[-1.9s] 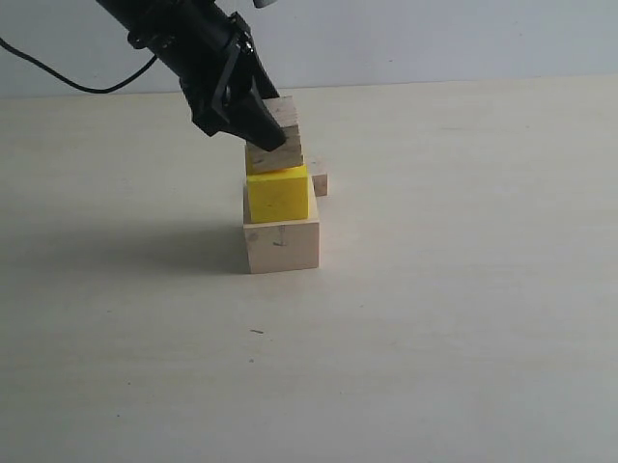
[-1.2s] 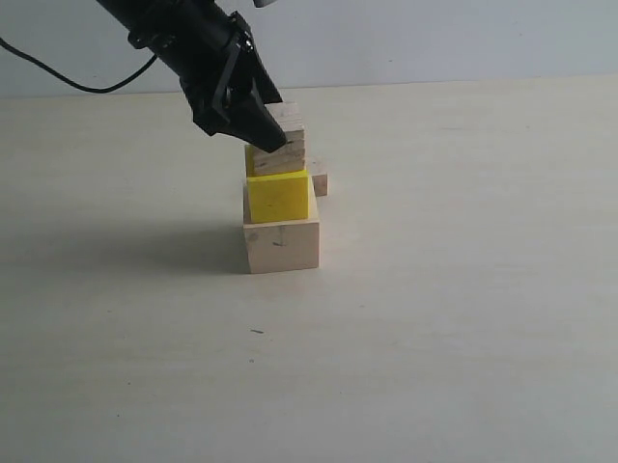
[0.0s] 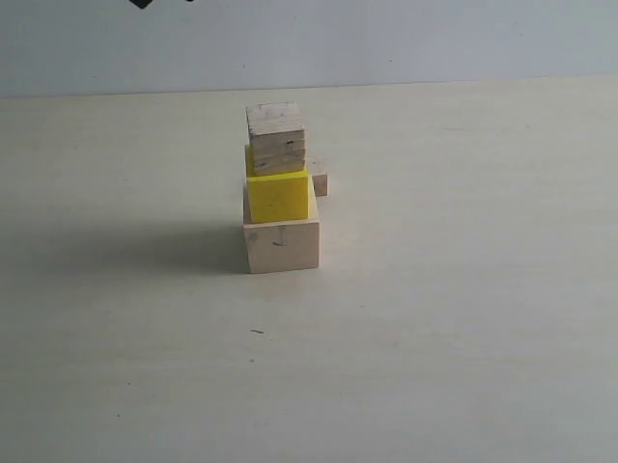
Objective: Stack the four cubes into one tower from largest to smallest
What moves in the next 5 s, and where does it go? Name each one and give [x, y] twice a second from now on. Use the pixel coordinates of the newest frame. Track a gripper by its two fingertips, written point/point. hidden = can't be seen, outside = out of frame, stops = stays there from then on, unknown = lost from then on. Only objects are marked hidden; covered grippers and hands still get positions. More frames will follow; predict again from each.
small wooden cube: [312, 176] [312, 176] [312, 176] [312, 176] [312, 176] [312, 176] [312, 176] [312, 176] [314, 176] [327, 175] [352, 171]
robot's left gripper: outside outside [138, 29]/[144, 32] [134, 35]/[140, 38] [134, 35]/[140, 37] [135, 70]/[141, 73] [135, 93]/[140, 95] stops
robot's right gripper: outside [454, 45]/[455, 45] [364, 67]/[388, 68] [336, 79]/[375, 89] [301, 138]/[340, 144] [301, 139]/[341, 145] [295, 151]/[334, 158] [290, 160]/[329, 169] [291, 164]/[329, 173] [312, 168]/[344, 174] [349, 167]/[382, 168]

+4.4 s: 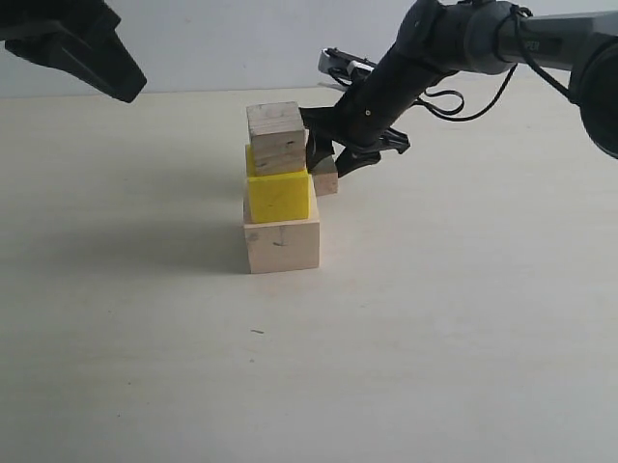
small wooden cube: [322, 176] [347, 172] [367, 169] [367, 168] [366, 168] [366, 168] [365, 166] [375, 146] [375, 94] [339, 47] [316, 45]
robot's left gripper: [134, 90]/[139, 93] [134, 90]/[139, 93] [134, 89]/[140, 92] [135, 89]/[140, 91] [135, 88]/[140, 91] [136, 90]/[141, 93] [136, 90]/[141, 93] [136, 90]/[141, 93] [136, 90]/[142, 93] [65, 88]/[71, 92] outside
robot's right gripper: [307, 169]/[339, 176] [346, 167]/[379, 169] [347, 177]/[396, 176] [346, 175]/[391, 170] [339, 156]/[379, 147] [343, 161]/[382, 150] [348, 170]/[379, 162] [360, 133]/[390, 127] [361, 84]/[396, 84] [312, 43]/[352, 44] [271, 28]/[317, 29]

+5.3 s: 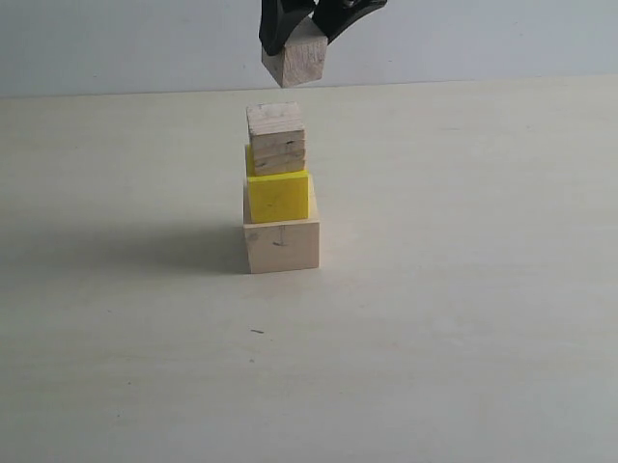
small wooden cube: [294, 55] [277, 56] [273, 71] [269, 86] [272, 91] [274, 96] stops
robot's left gripper: outside outside [16, 80]/[23, 79] [20, 78]/[26, 76] [21, 83]/[27, 81] [21, 83]/[27, 81] [21, 83]/[27, 81] [21, 83]/[27, 81] [21, 83]/[27, 81] [23, 91]/[29, 89] [86, 155]/[90, 153]
robot's right gripper: [262, 48]/[311, 45] [246, 48]/[298, 50] [241, 69]/[296, 72] [236, 80]/[290, 82] [247, 85]/[299, 84] [246, 88]/[297, 87] [245, 95]/[295, 94] [231, 95]/[307, 95] [219, 41]/[307, 46] outside [446, 97]/[447, 97]

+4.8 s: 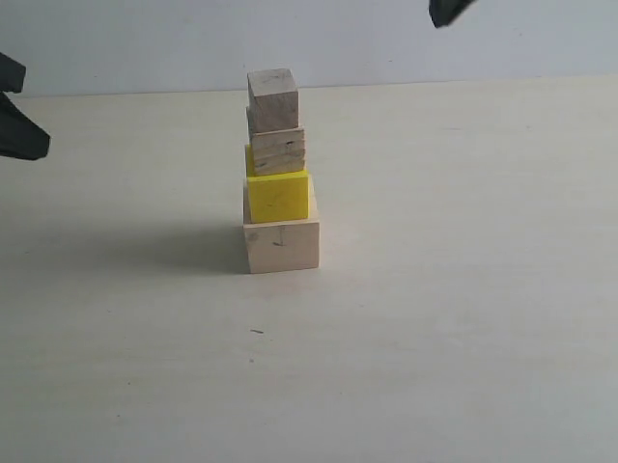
robot's left gripper: [46, 148]/[52, 146] [145, 180]/[146, 179] [183, 201]/[183, 201] [223, 215]/[224, 215] [232, 215]/[233, 215] [235, 210]/[235, 210] [236, 192]/[236, 192] [253, 197]/[253, 197] [255, 202]/[255, 201] [253, 205]/[254, 205] [252, 208]/[252, 208]
robot's right gripper: [437, 19]/[437, 19] [435, 148]/[436, 148] [389, 194]/[390, 194] [351, 213]/[352, 213] [346, 218]/[347, 219] [346, 217]/[347, 218] [349, 218]/[349, 218] [349, 218]/[350, 218] [350, 210]/[351, 210] [327, 212]/[327, 212] [322, 214]/[322, 215]

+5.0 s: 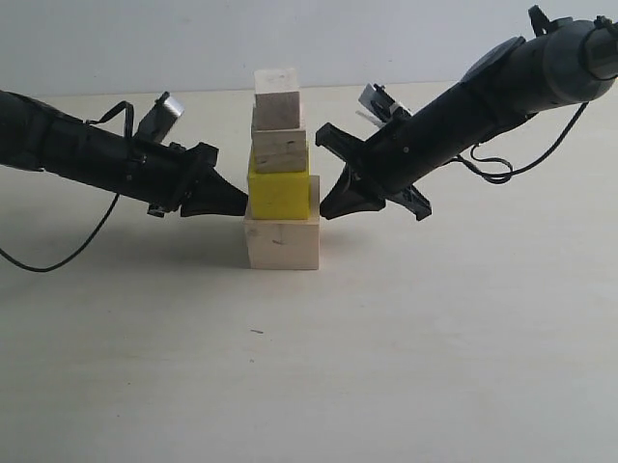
robot's left gripper: [252, 208]/[252, 208] [252, 208]/[252, 208] [252, 208]/[252, 208] [244, 206]/[244, 206] [240, 206]/[241, 206] [239, 202]/[239, 201] [219, 139]/[220, 139] stops
robot's right gripper: [322, 214]/[322, 215] [323, 213]/[324, 213] [325, 211]/[325, 212] [324, 210]/[324, 211] [321, 205]/[321, 205] [332, 206]/[332, 206] [348, 138]/[348, 138] [318, 154]/[318, 155] [310, 148]/[310, 148] [308, 153]/[308, 153] [316, 161]/[317, 162]

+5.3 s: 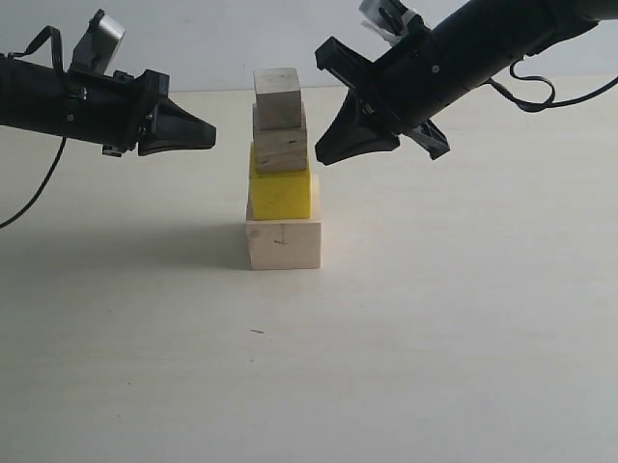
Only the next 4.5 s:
robot's left gripper: [218, 139]/[218, 139] [218, 139]/[218, 139] [218, 139]/[218, 139] [218, 139]/[218, 139] [218, 139]/[218, 139] [223, 141]/[223, 140] [247, 150]/[247, 150] [246, 147]/[246, 147] [249, 158]/[250, 158] [249, 158]/[250, 158]
robot's right gripper: [317, 159]/[317, 159] [309, 157]/[310, 157] [309, 159]/[309, 159] [311, 152]/[311, 152] [304, 154]/[305, 154] [311, 153]/[311, 153] [313, 149]/[313, 149] stops

